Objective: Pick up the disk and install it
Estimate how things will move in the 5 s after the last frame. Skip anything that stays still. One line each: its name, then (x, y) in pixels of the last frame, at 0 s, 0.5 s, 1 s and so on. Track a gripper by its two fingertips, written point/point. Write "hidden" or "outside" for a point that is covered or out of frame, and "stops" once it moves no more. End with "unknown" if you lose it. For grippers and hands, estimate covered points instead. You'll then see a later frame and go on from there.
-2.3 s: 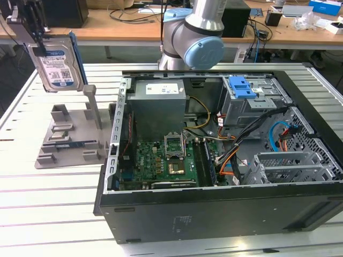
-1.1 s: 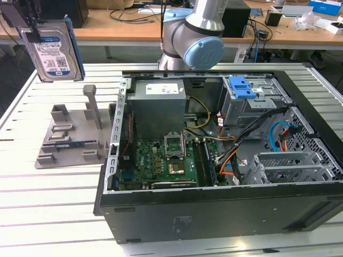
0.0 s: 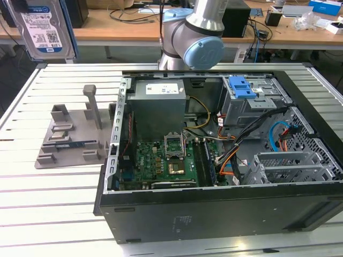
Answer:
hard disk in blue caddy: (42, 24) (39, 13) (39, 6) (43, 6) (47, 6) (51, 6) (66, 6) (81, 6) (98, 6) (112, 6) (116, 7)
gripper: (29, 11)/(25, 16) outside outside outside outside outside outside outside outside outside outside

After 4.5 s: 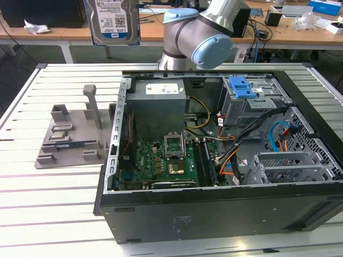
hard disk in blue caddy: (112, 6) (116, 7) (121, 8) (125, 9) (125, 11) (125, 13) (124, 16) (124, 18) (124, 19) (123, 21) (123, 22)
gripper: outside outside outside outside outside/(113, 1) outside/(112, 4) (113, 1)/(112, 5) (112, 2)/(112, 7) (112, 4)/(112, 9) (112, 5)/(111, 10) (112, 6)/(111, 12)

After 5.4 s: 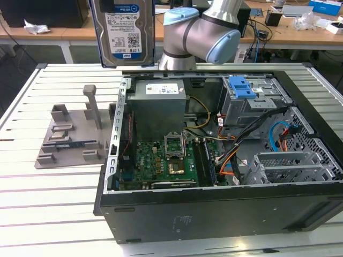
hard disk in blue caddy: (123, 24) (122, 25) (122, 27) (122, 28) (122, 30) (121, 32) (121, 34) (120, 35) (120, 37) (120, 39) (120, 42)
gripper: (111, 7)/(111, 13) (111, 9)/(110, 15) (111, 11)/(110, 17) (111, 12)/(110, 18) (110, 14)/(110, 20) (110, 15)/(109, 22) (110, 17)/(109, 24) (110, 18)/(109, 25) (110, 20)/(109, 27) (109, 22)/(108, 29) (109, 24)/(108, 31)

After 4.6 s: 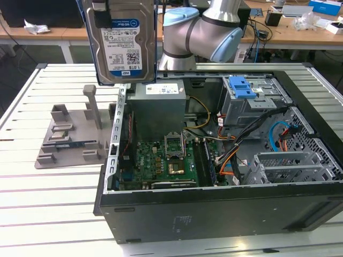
hard disk in blue caddy: (120, 39) (120, 42) (120, 46) (122, 49) (126, 52) (129, 56) (132, 59) (151, 59) (158, 59) (167, 59) (179, 59)
gripper: (109, 22)/(108, 29) (109, 24)/(108, 32) (108, 28)/(107, 35) (107, 31)/(106, 39) (107, 35)/(105, 44) (107, 40)/(106, 49) (123, 40)/(122, 49) (137, 40)/(138, 49) (145, 40)/(147, 49) (155, 40)/(157, 49) (165, 40)/(167, 49)

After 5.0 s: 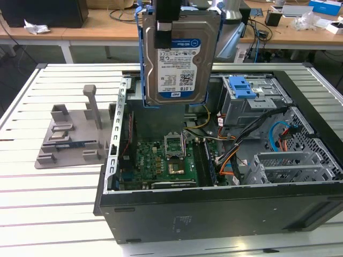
hard disk in blue caddy: (179, 59) (186, 59) (193, 59) (201, 59) (207, 59) (211, 60) (214, 61) (217, 63) (220, 64) (221, 65) (223, 66)
gripper: (165, 40)/(167, 49) (176, 40)/(179, 50) (181, 41)/(184, 50) (186, 41)/(190, 50) (192, 41)/(196, 50) (196, 42)/(200, 51) (199, 42)/(204, 51) (202, 43)/(207, 52) (205, 45)/(210, 55) (207, 46)/(212, 56) (208, 47)/(214, 57)

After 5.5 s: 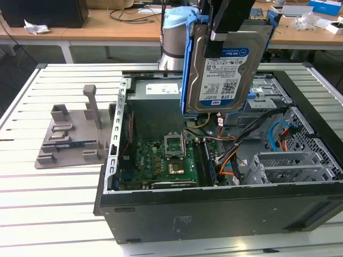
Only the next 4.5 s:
hard disk in blue caddy: (225, 68) (227, 69) (229, 70) (232, 72) (235, 73) (237, 74) (239, 77) (242, 80) (245, 82) (247, 85)
gripper: (210, 48)/(215, 58) (212, 49)/(217, 59) (214, 50)/(220, 60) (217, 52)/(223, 61) (220, 53)/(226, 63) (223, 55)/(229, 65) (225, 57)/(232, 68) (228, 60)/(234, 71) (230, 62)/(237, 73) (232, 64)/(239, 75)

